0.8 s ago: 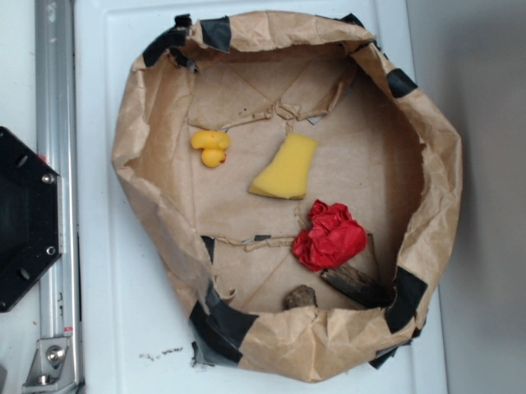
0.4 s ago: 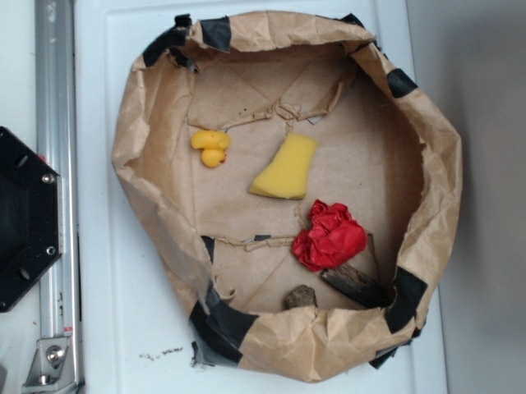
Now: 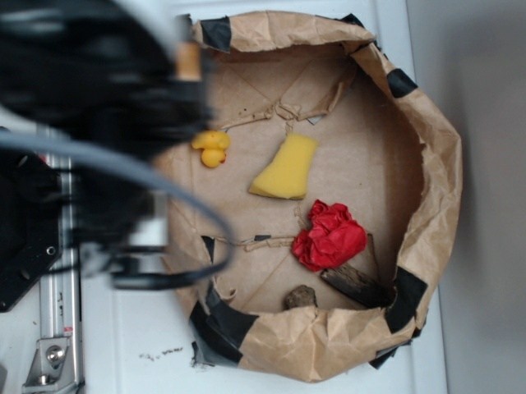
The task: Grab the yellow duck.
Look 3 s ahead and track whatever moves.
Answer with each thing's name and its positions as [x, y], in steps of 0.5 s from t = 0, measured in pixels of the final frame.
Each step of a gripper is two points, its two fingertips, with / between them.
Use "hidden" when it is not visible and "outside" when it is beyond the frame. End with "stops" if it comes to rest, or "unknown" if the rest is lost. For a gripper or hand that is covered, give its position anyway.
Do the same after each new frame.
black robot gripper: [86, 176]/[164, 168] [194, 153]/[268, 159] [189, 136]/[248, 153] [197, 139]/[233, 150] [179, 155]/[209, 166] [155, 171]/[184, 183] [190, 141]/[221, 154]

